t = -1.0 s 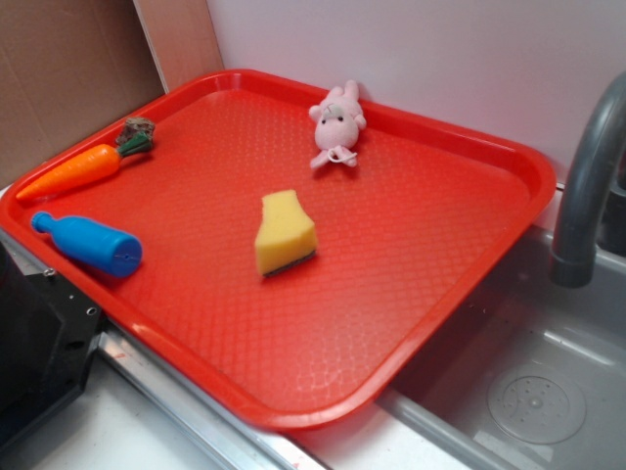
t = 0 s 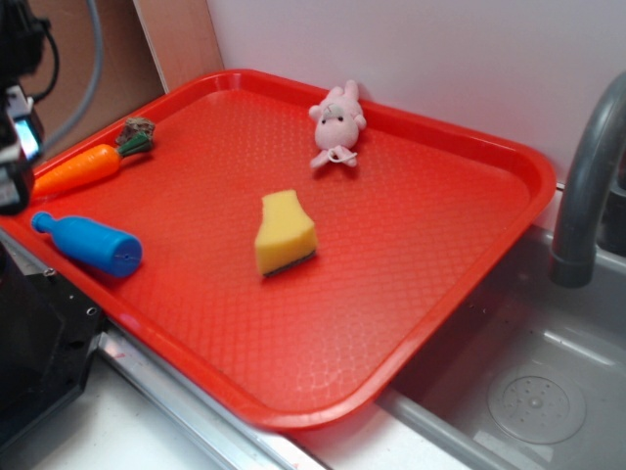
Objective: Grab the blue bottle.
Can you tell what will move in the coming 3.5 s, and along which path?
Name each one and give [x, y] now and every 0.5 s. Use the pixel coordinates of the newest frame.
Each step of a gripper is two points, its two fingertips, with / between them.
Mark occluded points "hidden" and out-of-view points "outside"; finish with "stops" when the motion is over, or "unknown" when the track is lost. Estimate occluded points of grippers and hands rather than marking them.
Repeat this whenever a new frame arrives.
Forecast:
blue plastic bottle: [91, 244] [91, 244] [91, 244] [97, 237] [104, 231] [68, 153] [32, 76] [4, 14]
robot's right gripper: [53, 160]/[44, 199] [83, 180]/[66, 234] [86, 184]/[69, 237] [115, 216]/[96, 264] [131, 220]/[113, 265] [142, 204]/[134, 236] [104, 137]/[115, 163] outside

